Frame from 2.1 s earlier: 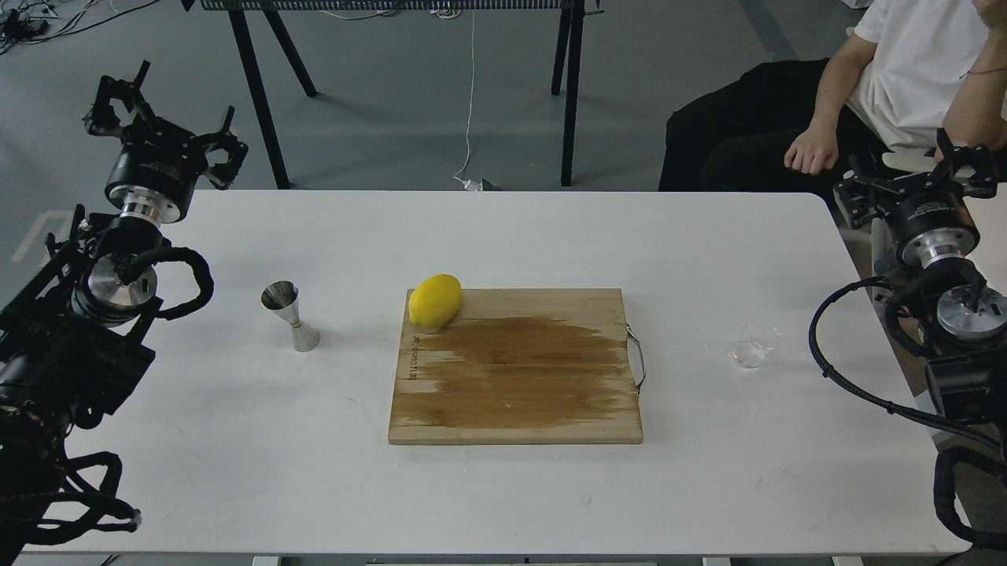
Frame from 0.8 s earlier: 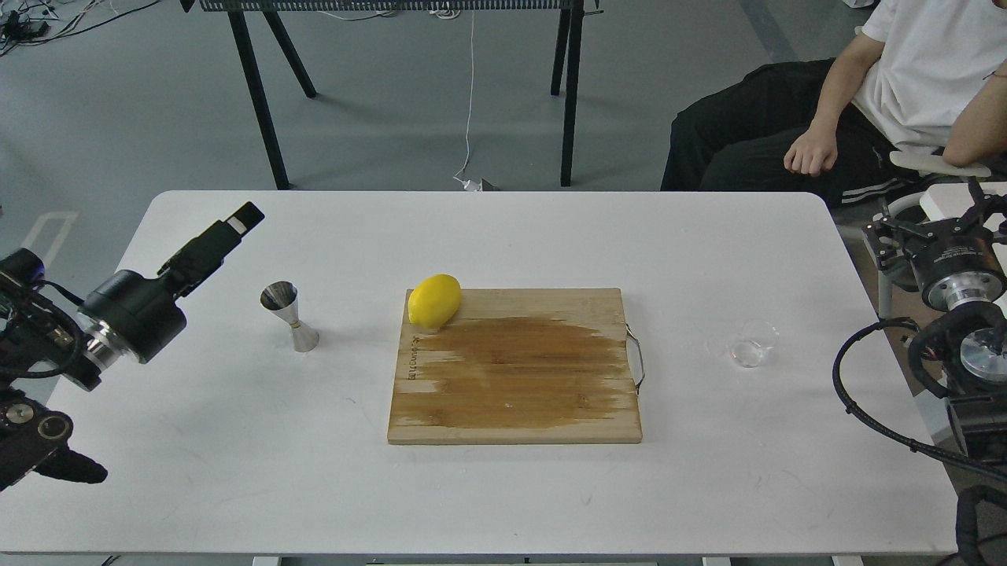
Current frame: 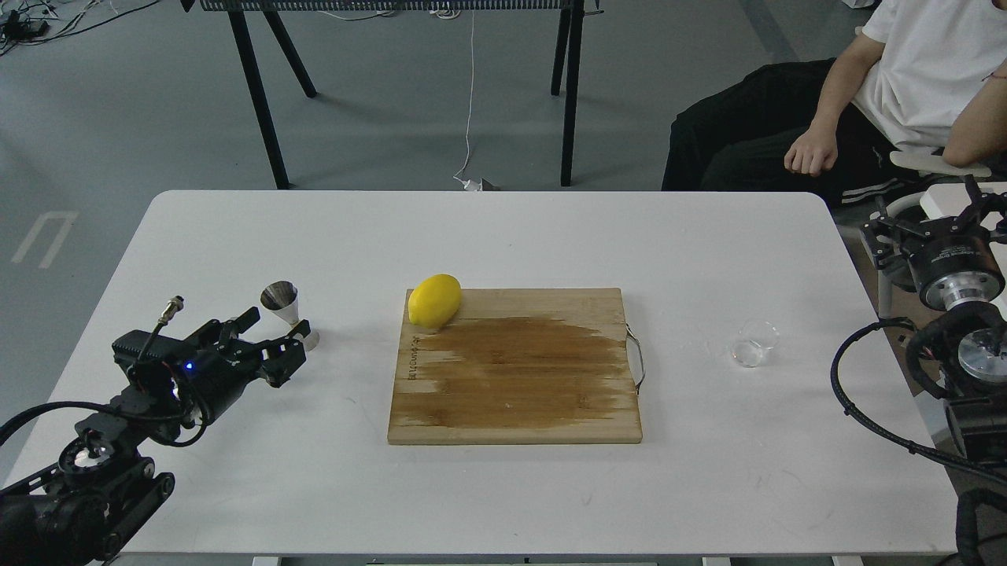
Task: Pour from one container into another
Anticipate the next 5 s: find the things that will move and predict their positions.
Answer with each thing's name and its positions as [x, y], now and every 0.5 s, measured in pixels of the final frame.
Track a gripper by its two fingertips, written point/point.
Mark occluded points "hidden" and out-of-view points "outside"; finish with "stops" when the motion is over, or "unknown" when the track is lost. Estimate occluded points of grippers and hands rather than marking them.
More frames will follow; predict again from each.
steel jigger: [290, 316] [290, 316] [285, 278] [426, 209] [518, 300] [511, 322] [509, 336] stops
robot's left gripper: [307, 326]/[261, 313] [318, 321]/[303, 317] [304, 290]/[295, 287] [458, 219]/[452, 215] [534, 307]/[527, 302] [526, 334]/[512, 325] [542, 347]/[506, 323] [524, 365]/[487, 339] [439, 334]/[394, 292] [307, 122]/[316, 177] [138, 64]/[219, 111]
robot's right gripper: [968, 179]/[885, 197] [972, 184]/[888, 202] [982, 187]/[898, 204] outside/[927, 228] outside/[950, 242] outside/[952, 244] outside/[953, 246] outside/[954, 249] outside/[984, 271] outside [940, 330]/[860, 346]

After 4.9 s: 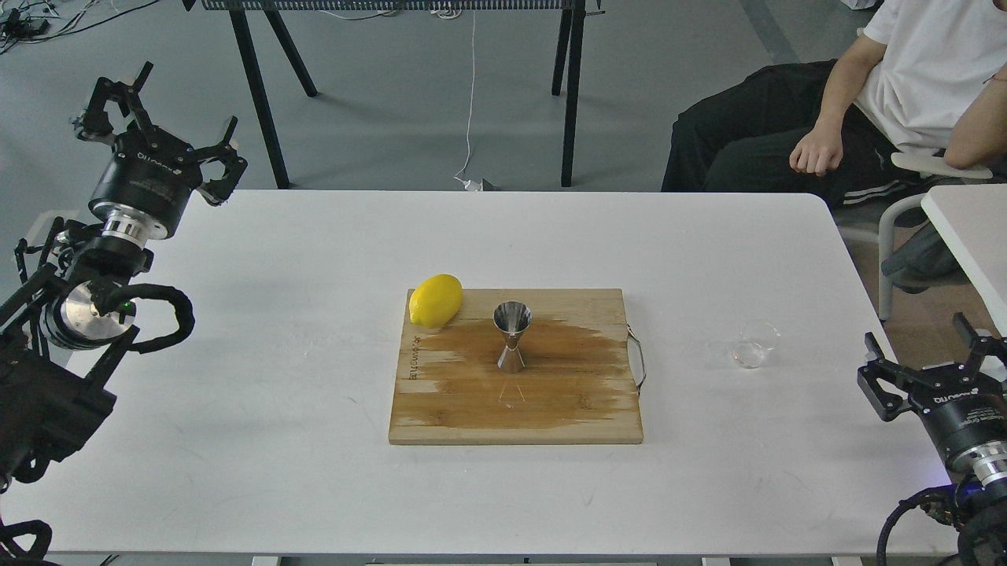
small clear glass cup: [754, 346] [754, 346] [754, 346] [754, 346] [754, 346] [754, 346] [755, 343] [749, 341] [699, 311] [620, 278] [551, 253]
robot's left gripper: [157, 68]/[233, 119] [130, 59]/[213, 105] [124, 61]/[207, 107] [124, 66]/[207, 112] [127, 67]/[210, 112] [123, 66]/[207, 111] [119, 54]/[204, 100] [112, 53]/[197, 100] [113, 58]/[197, 104] [103, 58]/[189, 104] [103, 60]/[188, 106]
robot's right gripper: [966, 316]/[883, 333] [845, 328]/[776, 342] [788, 334]/[726, 349] [790, 362]/[730, 372] [792, 347]/[733, 352] [775, 344]/[732, 346] [762, 337]/[738, 338] [758, 339]/[736, 340] [722, 278]/[701, 285] [629, 226]/[610, 242] [554, 227]/[543, 247]

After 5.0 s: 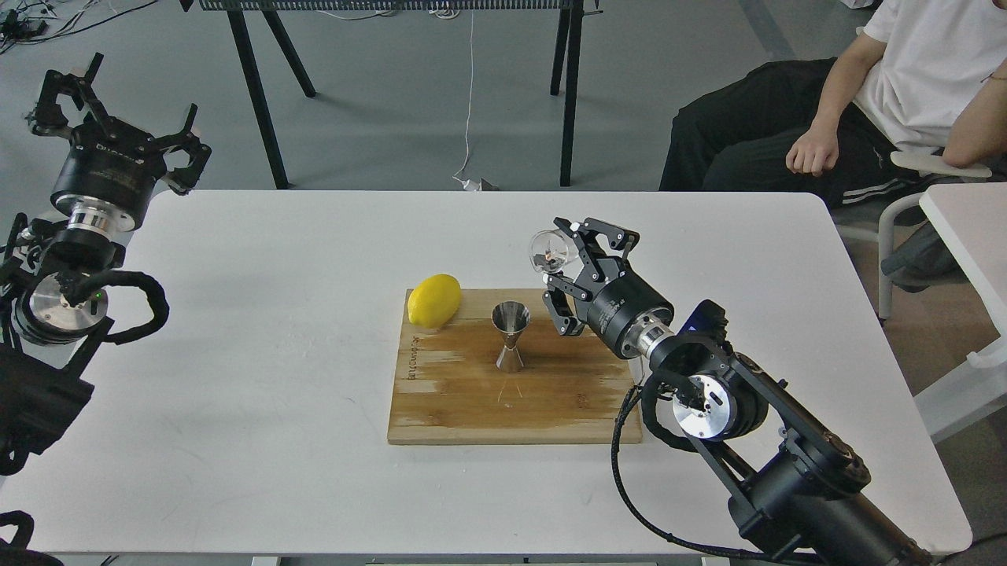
small clear glass cup: [551, 253] [535, 272] [532, 280] [528, 282] [522, 281] [522, 281] [517, 281] [510, 281] [497, 286] [496, 282] [548, 262]
robot's left gripper: [103, 60]/[188, 106] [105, 62]/[190, 108] [102, 64]/[187, 110] [102, 65]/[187, 111] [92, 65]/[178, 110] [89, 68]/[175, 112] stops
robot's right gripper: [553, 228]/[542, 248] [538, 241]/[531, 262] [534, 249]/[531, 268] [531, 253]/[532, 271] [525, 251]/[527, 269] [521, 250]/[524, 267] [515, 253]/[521, 268] [508, 255]/[515, 269] [484, 266]/[495, 277] [479, 262]/[491, 271] [514, 233]/[520, 248]

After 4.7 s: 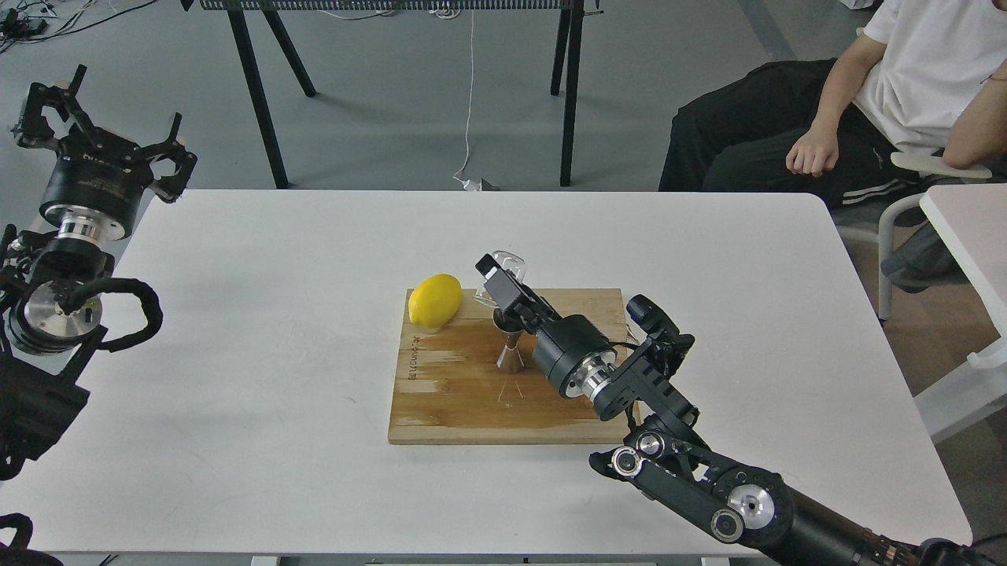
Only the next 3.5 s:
small clear glass cup: [500, 278] [593, 247] [693, 244] [746, 297] [752, 321] [753, 333] stops
robot's right gripper: [484, 262]/[496, 271] [580, 192]/[576, 212] [698, 227]/[679, 242] [756, 289]/[735, 295] [754, 310]/[728, 316] [767, 324]/[729, 331] [775, 310]/[718, 323] [815, 190]/[750, 215]

